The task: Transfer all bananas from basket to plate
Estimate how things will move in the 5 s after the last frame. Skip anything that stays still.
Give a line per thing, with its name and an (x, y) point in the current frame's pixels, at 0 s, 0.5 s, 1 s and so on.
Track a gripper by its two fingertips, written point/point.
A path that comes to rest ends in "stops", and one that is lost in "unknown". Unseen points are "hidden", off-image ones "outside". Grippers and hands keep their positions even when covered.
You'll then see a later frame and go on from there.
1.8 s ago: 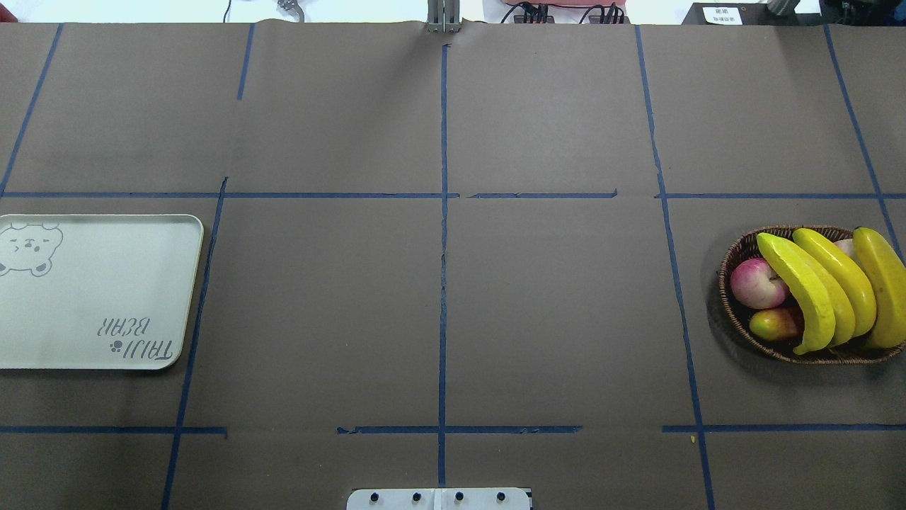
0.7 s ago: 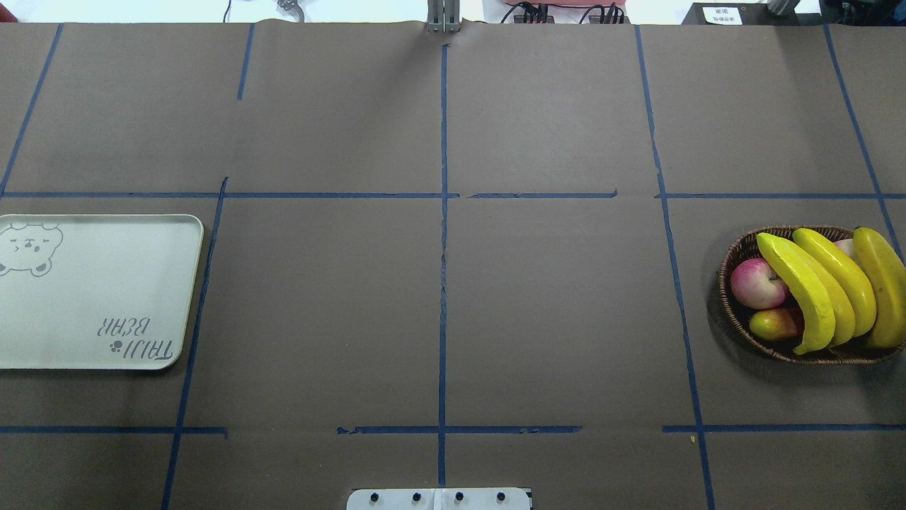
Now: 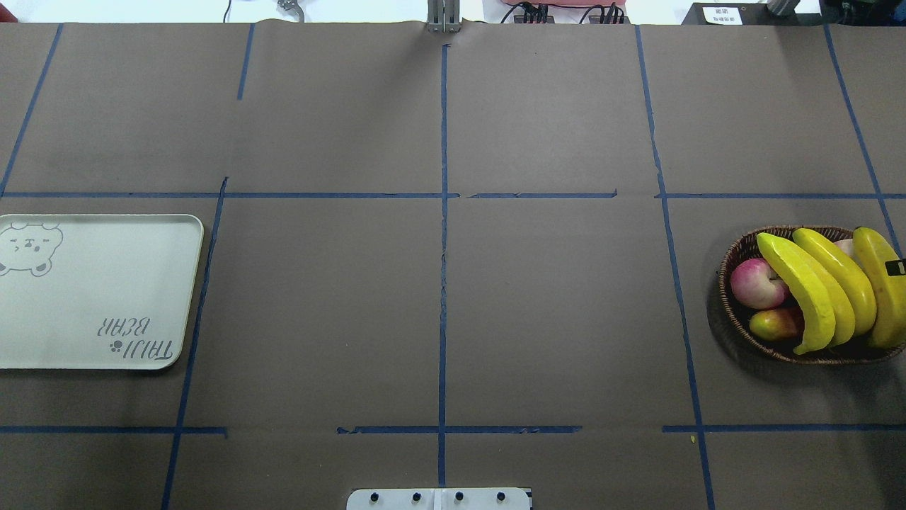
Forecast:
large yellow banana: (883, 286) (884, 286) (886, 286) (889, 286) (895, 283) (897, 243) (866, 214) (830, 188) (756, 177) (675, 176) (543, 202)
robot's left gripper: outside outside outside outside outside outside outside outside/(16, 158) (94, 157)/(132, 150) (210, 166)/(250, 154) (276, 169)/(321, 154)
robot's right gripper: (889, 269)/outside (875, 288)/outside (878, 306)/outside (884, 307)/(905, 300) (897, 302)/outside outside (880, 231)/(897, 227) (801, 199)/(816, 198) (714, 190)/(729, 192) (602, 194)/(620, 197) (523, 216)/(542, 219)

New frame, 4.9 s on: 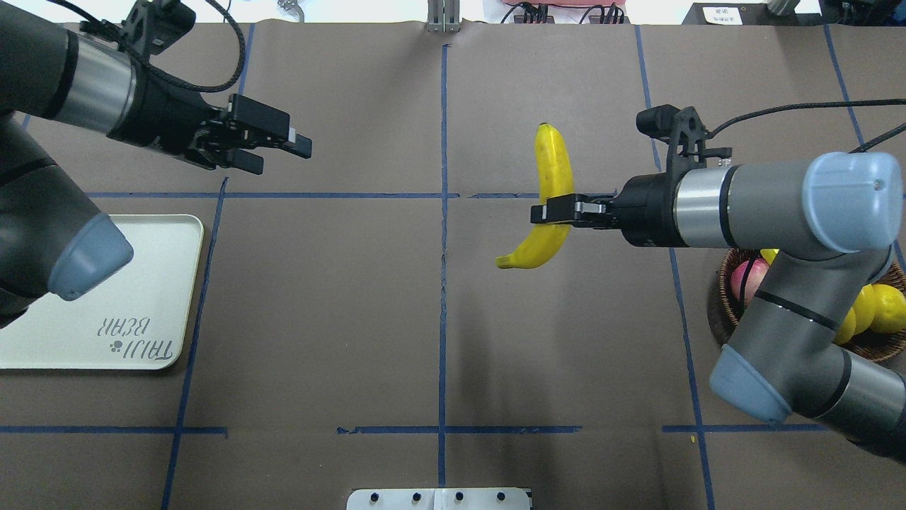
large yellow banana: (549, 200) (506, 215) (464, 231) (440, 238) (422, 242) (405, 246) (400, 243) (399, 238) (322, 219) (215, 211) (116, 239)
robot's left gripper: (265, 167)/(310, 152) (324, 180)/(372, 161) (368, 189)/(418, 169) (381, 195)/(431, 174) (393, 210)/(435, 192) (399, 218)/(438, 200) (410, 215)/(428, 207) (405, 212)/(422, 203) (344, 195)/(360, 186) (217, 178)/(234, 168) (90, 219)/(110, 212)
robot's right gripper: (533, 214)/(552, 216) (468, 233)/(490, 236) (432, 251)/(455, 253) (407, 256)/(431, 258) (396, 254)/(420, 255) (388, 250)/(413, 252) (386, 250)/(411, 252) (390, 233)/(444, 239) (460, 190)/(514, 200) (560, 166)/(611, 176) (680, 178)/(730, 178)

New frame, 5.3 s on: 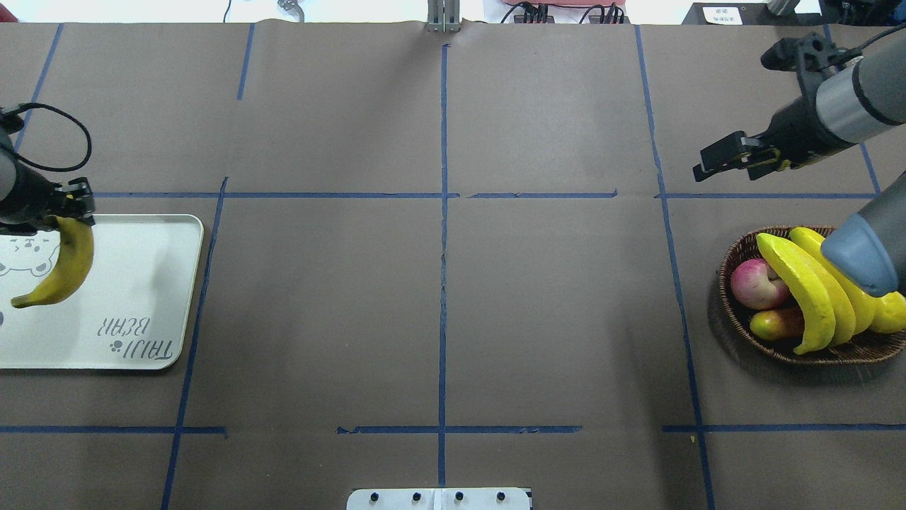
large yellow banana: (67, 259) (11, 267) (14, 272) stops
slender bright yellow banana: (803, 289) (803, 289) (803, 289) (803, 289) (803, 289) (803, 289) (803, 289) (803, 289) (800, 283) (794, 269) (773, 247)
robot's left gripper: (25, 233)/(46, 225) outside/(13, 235) outside/(14, 239) outside/(25, 222) outside/(34, 210) outside/(35, 208) outside/(36, 207) outside/(40, 205) outside/(40, 205) outside/(42, 203) (6, 223)/(51, 196)
robot's right gripper: (745, 179)/(795, 174) (773, 184)/(823, 176) (777, 187)/(828, 179) (807, 213)/(861, 203) (820, 273)/(875, 260) (820, 312)/(868, 298) (799, 320)/(839, 307) (794, 327)/(831, 315) (795, 329)/(823, 320) (797, 323)/(816, 316) (777, 289)/(795, 284)

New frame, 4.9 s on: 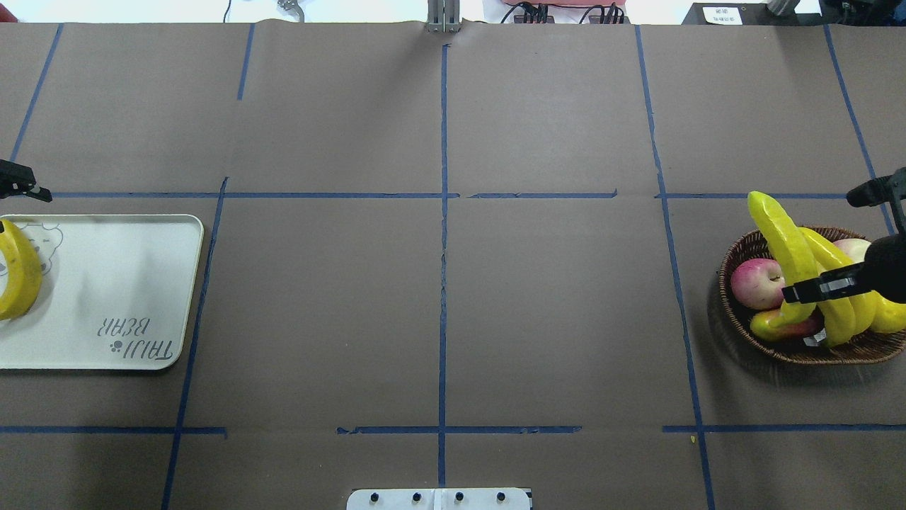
slender bright yellow banana: (788, 256) (682, 194) (578, 175) (496, 178) (450, 178) (433, 186) (419, 198) (415, 200) (413, 198) (395, 197) (320, 216)
robot's left gripper: (3, 226)/(48, 198) (58, 205)/(99, 184) (168, 170)/(205, 152) (302, 177)/(341, 155) (376, 181)/(418, 158) (396, 186)/(438, 160) (414, 191)/(449, 167) (423, 193)/(448, 175) (425, 192)/(441, 181) (407, 184)/(423, 173) (331, 199)/(344, 189)
robot's right gripper: (785, 296)/(804, 291) (679, 228)/(696, 226) (565, 211)/(582, 211) (469, 214)/(487, 216) (423, 217)/(442, 220) (411, 228)/(431, 230) (401, 236)/(421, 238) (398, 235)/(418, 238) (398, 232)/(419, 234) (407, 211)/(461, 220) (495, 184)/(544, 195)

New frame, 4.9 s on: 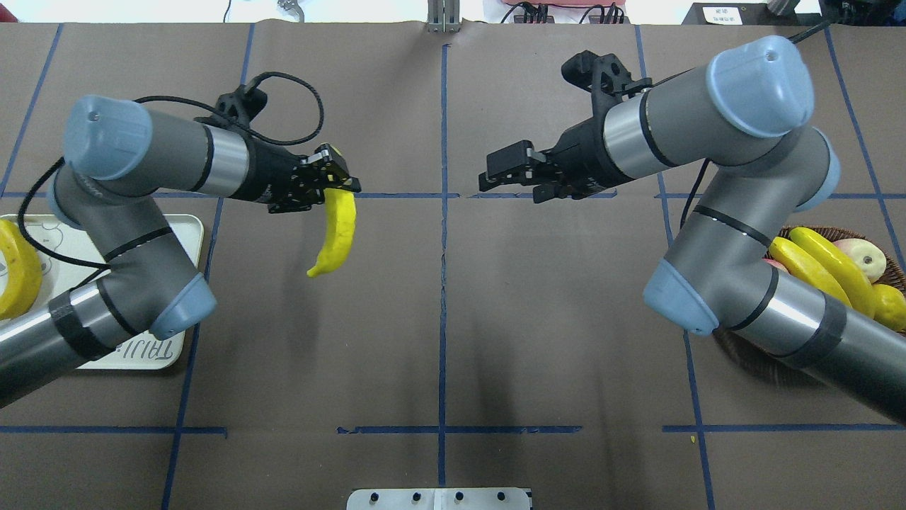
slender bright yellow banana: (337, 214) (217, 225) (113, 255) (68, 268) (48, 277) stops
robot's left gripper: (347, 197)/(361, 187) (226, 204)/(240, 193) (114, 243)/(130, 233) (61, 253)/(79, 243) (12, 248)/(55, 230) (17, 209)/(68, 185) (29, 196)/(79, 173) stops
robot's right gripper: (480, 186)/(530, 197) (560, 174)/(608, 182) (596, 172)/(645, 173) (598, 170)/(648, 171) (608, 171)/(658, 172) (656, 191)/(705, 190) (760, 250)/(813, 235) (807, 285)/(855, 266) (806, 308)/(844, 291) (811, 317)/(836, 305) (814, 308)/(832, 300)

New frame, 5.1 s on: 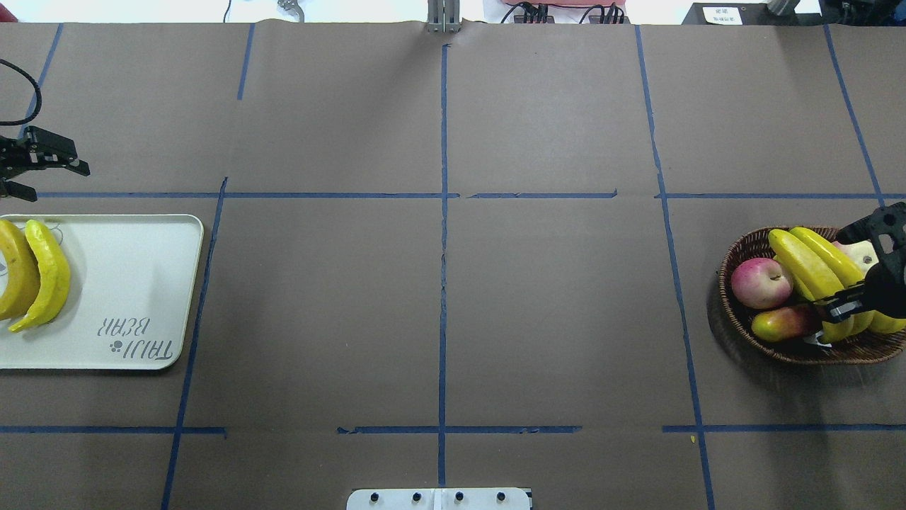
smooth yellow banana: (817, 281) (789, 233) (701, 197) (606, 168) (528, 171) (471, 183) (440, 194) (435, 197) (432, 198) (392, 200) (344, 201)
robot's left gripper: (37, 195)/(87, 172) (58, 194)/(105, 171) (105, 180)/(148, 158) (212, 171)/(253, 149) (286, 165)/(329, 135) (346, 172)/(389, 135) (391, 180)/(435, 141) (412, 192)/(454, 156) (433, 187)/(456, 168) (436, 180)/(451, 167) (409, 184)/(423, 172)
robot's right gripper: (814, 304)/(831, 295) (776, 251)/(793, 245) (683, 199)/(701, 199) (592, 184)/(610, 186) (506, 190)/(525, 193) (449, 206)/(467, 211) (419, 213)/(439, 218) (416, 213)/(436, 218) (416, 213)/(435, 218) (411, 211)/(441, 219) (427, 191)/(480, 206)

